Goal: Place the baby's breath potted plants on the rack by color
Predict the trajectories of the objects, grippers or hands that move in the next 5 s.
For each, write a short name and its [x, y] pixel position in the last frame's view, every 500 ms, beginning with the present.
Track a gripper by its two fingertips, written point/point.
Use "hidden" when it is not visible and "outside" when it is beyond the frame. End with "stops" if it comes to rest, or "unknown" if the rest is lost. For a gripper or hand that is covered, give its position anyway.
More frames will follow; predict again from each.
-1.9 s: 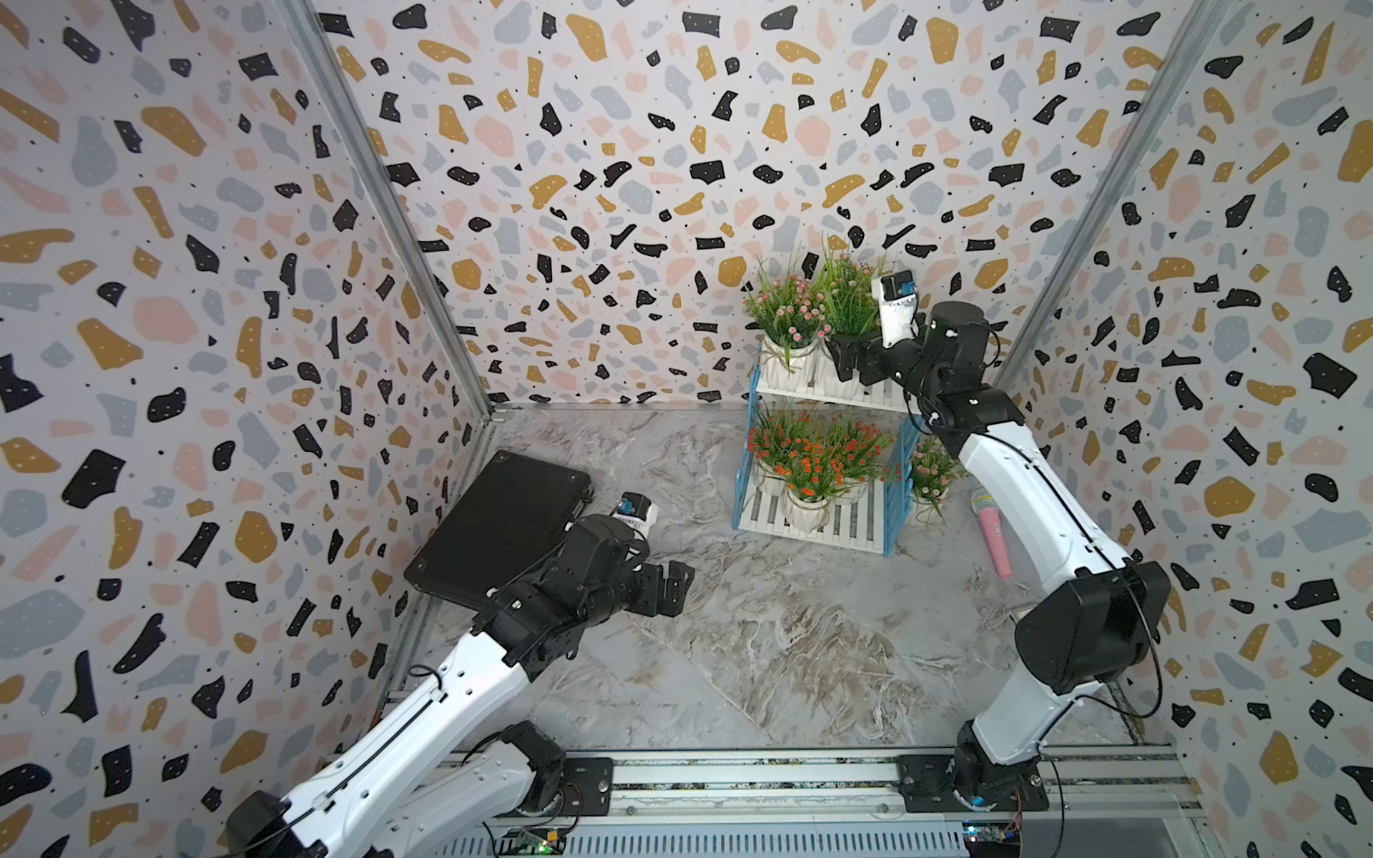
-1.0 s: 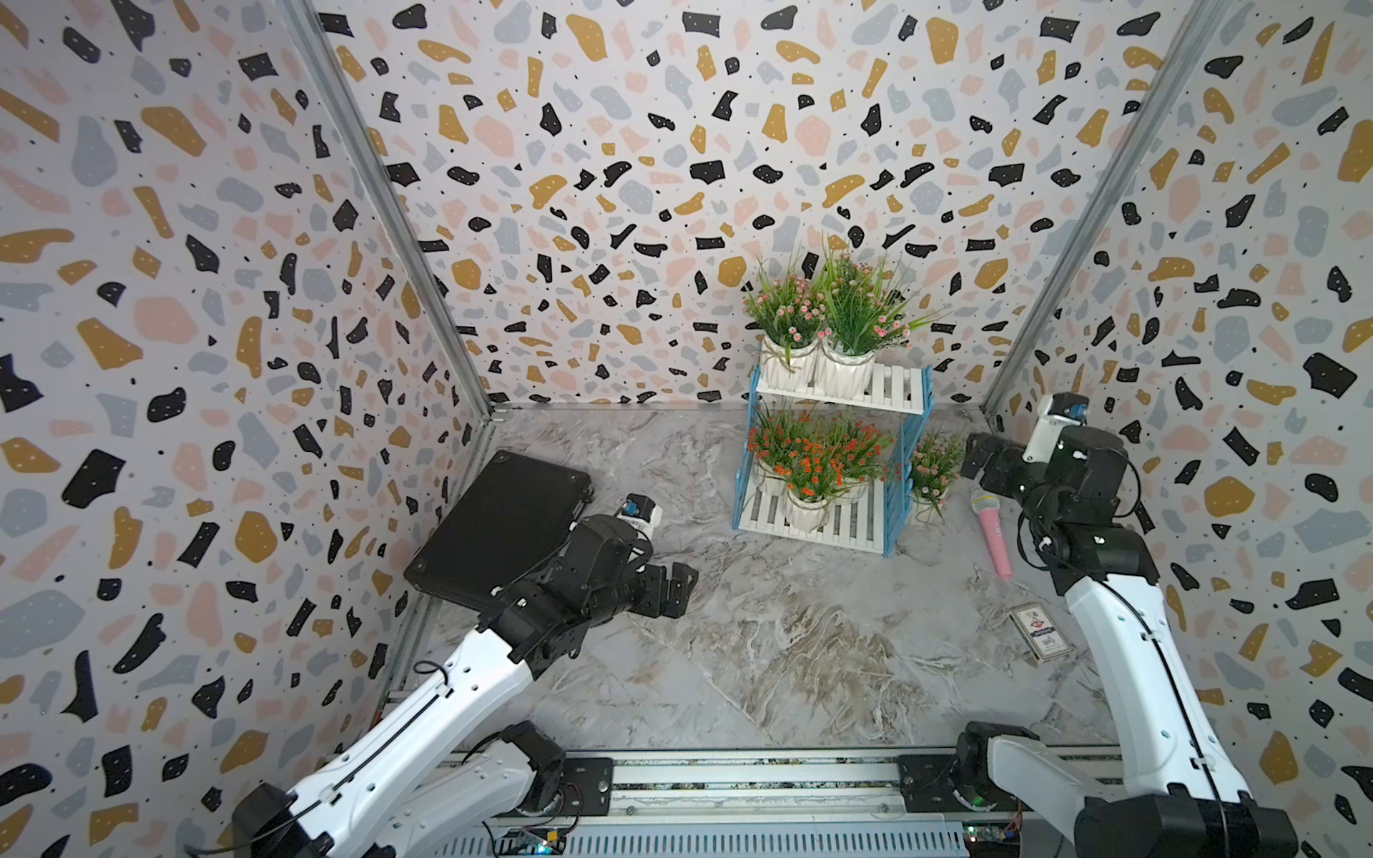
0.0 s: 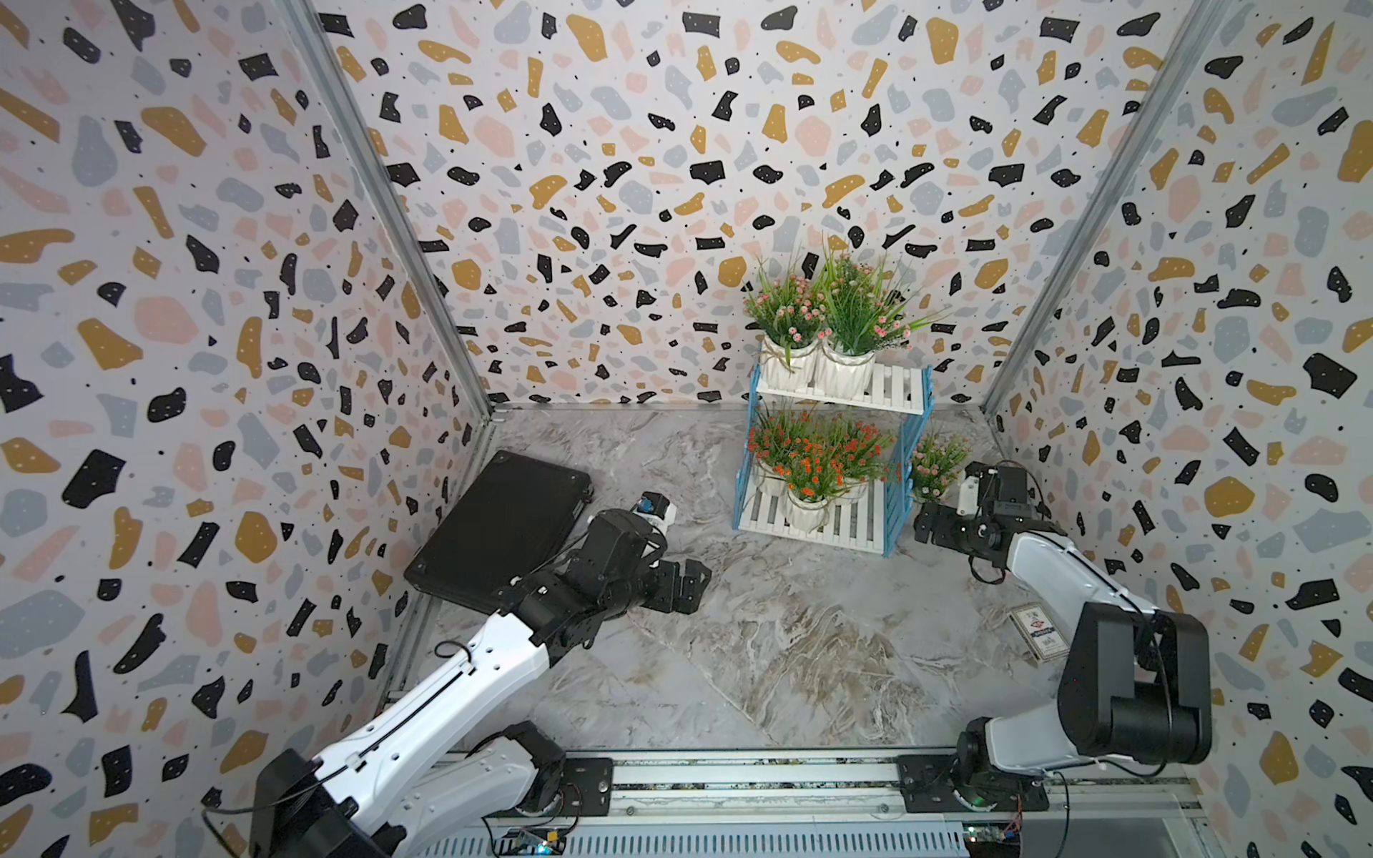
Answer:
pink baby's breath in white pot: [933, 474] [933, 474] [931, 468] [925, 466] [920, 465] [920, 470] [935, 502] [878, 527] [821, 551] [787, 566] [786, 565]
robot's right gripper: [918, 519]/[966, 533] [909, 490]/[956, 499] [903, 476]/[948, 481] [895, 476]/[941, 477] [893, 480]/[939, 481] [897, 485]/[937, 486] [916, 513]/[961, 517] [898, 545]/[945, 545] [815, 586]/[856, 573] [761, 585]/[806, 563] [783, 575]/[828, 550]

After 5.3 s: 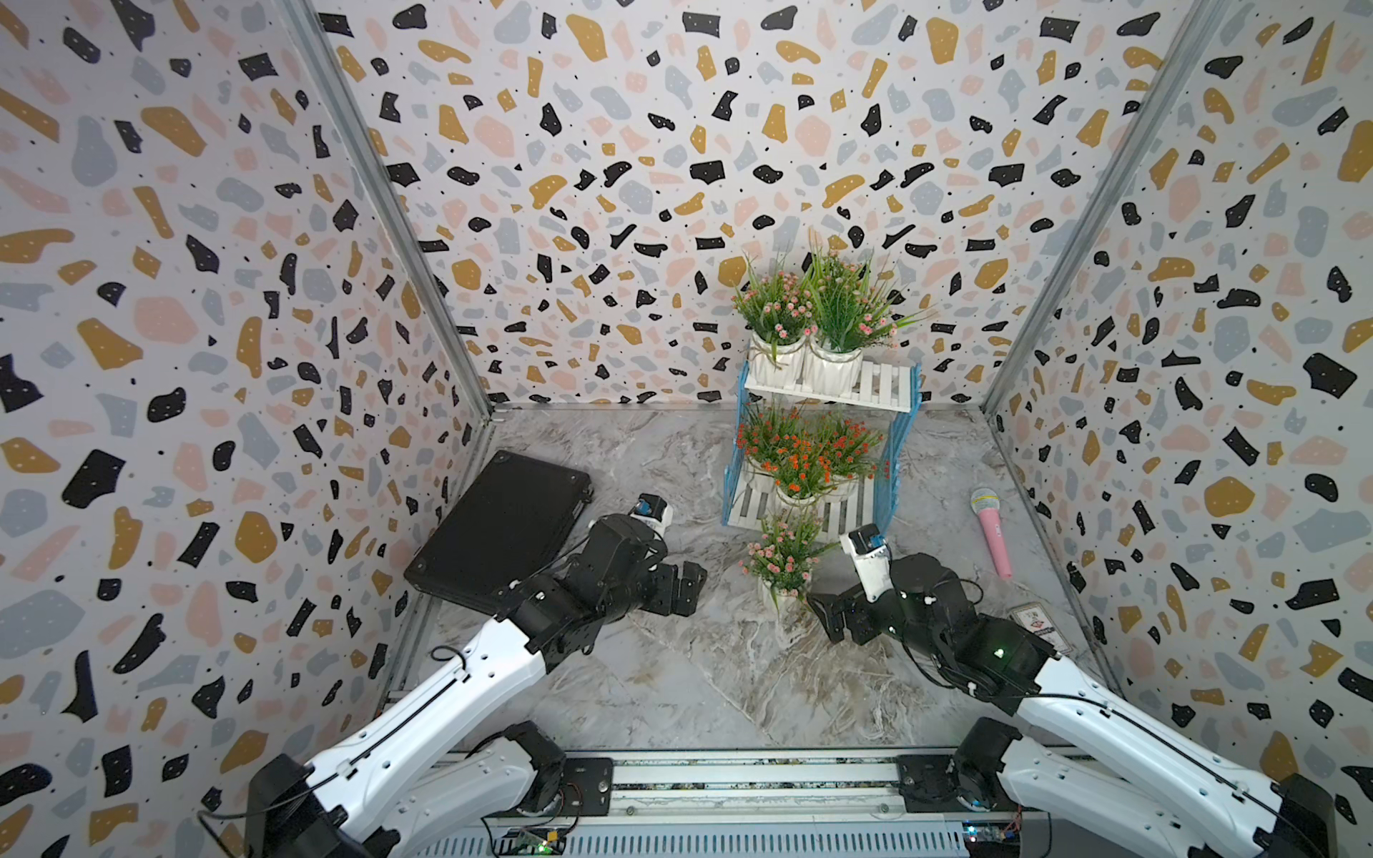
robot's right gripper: [806, 593]/[852, 569] [804, 628]/[847, 605] [776, 636]/[814, 606] [775, 624]/[816, 589] [823, 618]/[870, 587] [832, 636]/[885, 612] [779, 628]/[825, 600] [754, 598]/[800, 572] [752, 577]/[799, 555] [745, 558]/[791, 537] [748, 558]/[787, 540]

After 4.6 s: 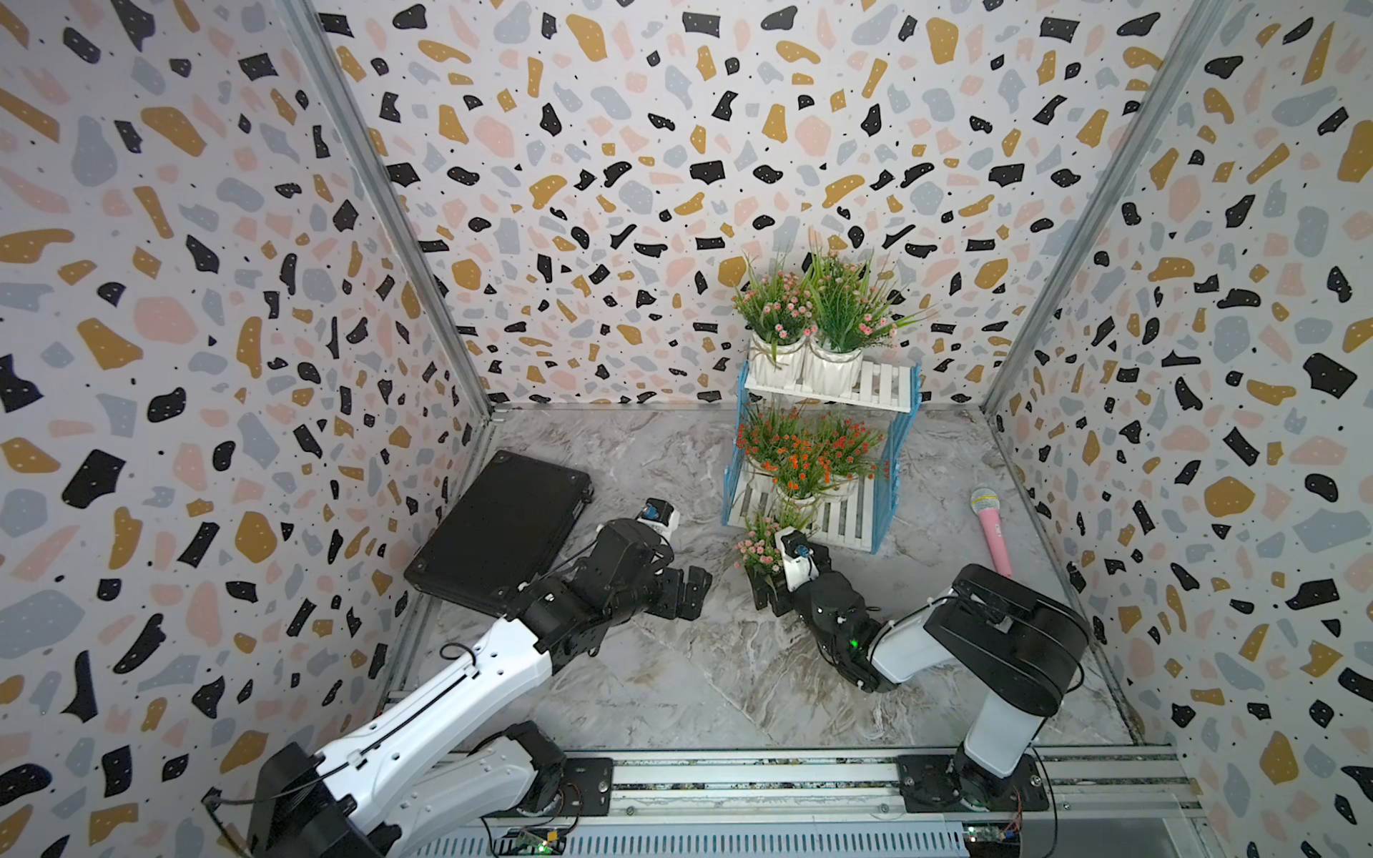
pink baby's breath in white pot: [772, 553] [774, 553] [800, 542] [852, 469] [893, 398] [908, 364] [908, 336] [901, 332] stops
robot's right gripper: [745, 559]/[791, 538] [748, 558]/[788, 540] [774, 552]/[816, 532] [824, 475]/[876, 460] [870, 383]/[924, 377] [888, 359]/[939, 360] [890, 324]/[941, 326] [882, 320]/[931, 322] [878, 322]/[926, 324] stops

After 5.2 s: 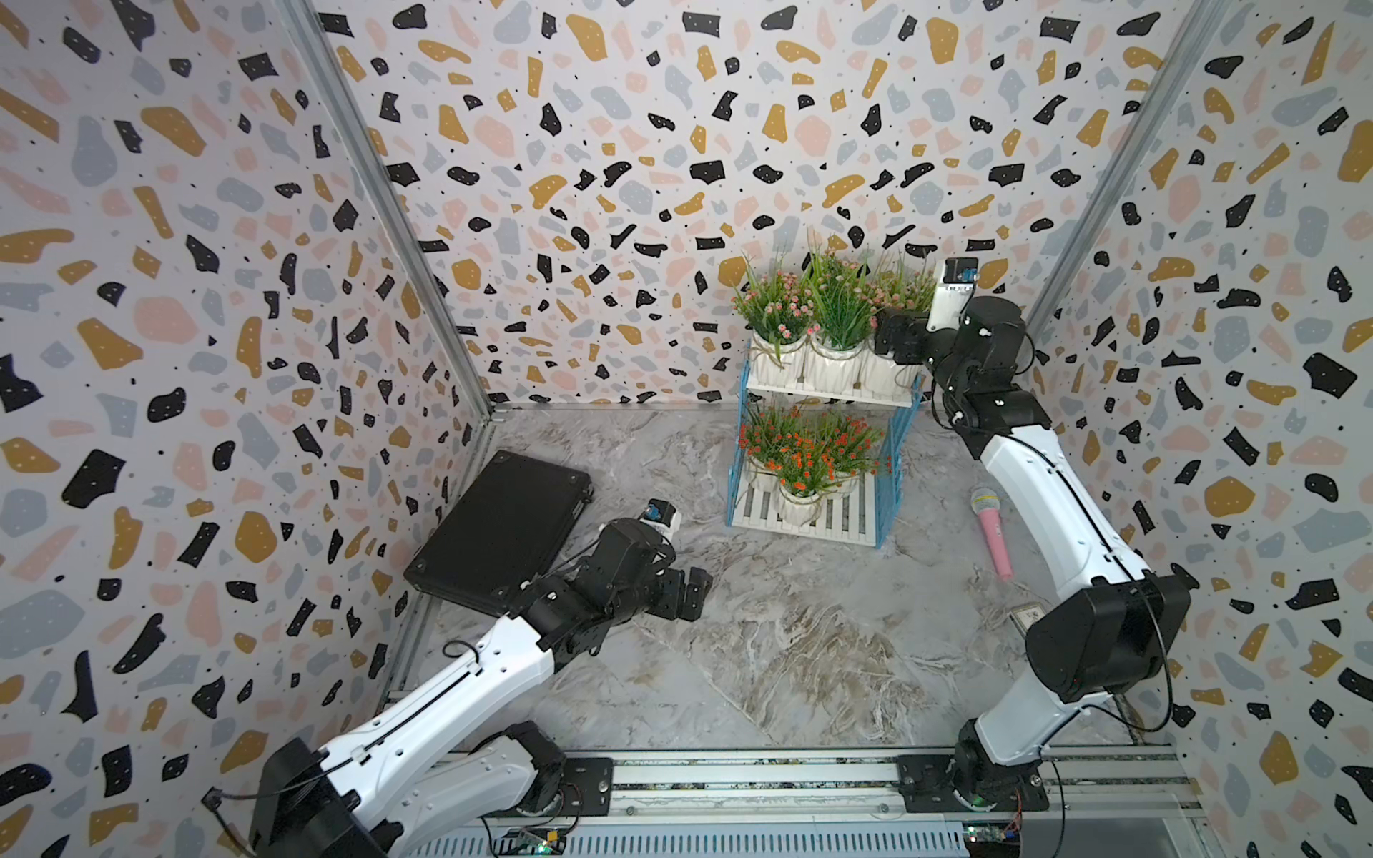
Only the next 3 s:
robot's left gripper: [656, 567]/[711, 582] [657, 567]/[711, 582] [604, 473]/[664, 476] [549, 532]/[604, 534] [543, 536]/[599, 536] stops
robot's right gripper: [879, 306]/[936, 306] [908, 325]/[971, 322] [930, 466]/[986, 473] [928, 519]/[982, 530] [925, 540]/[975, 550] [907, 533]/[956, 536] [909, 527]/[960, 530]

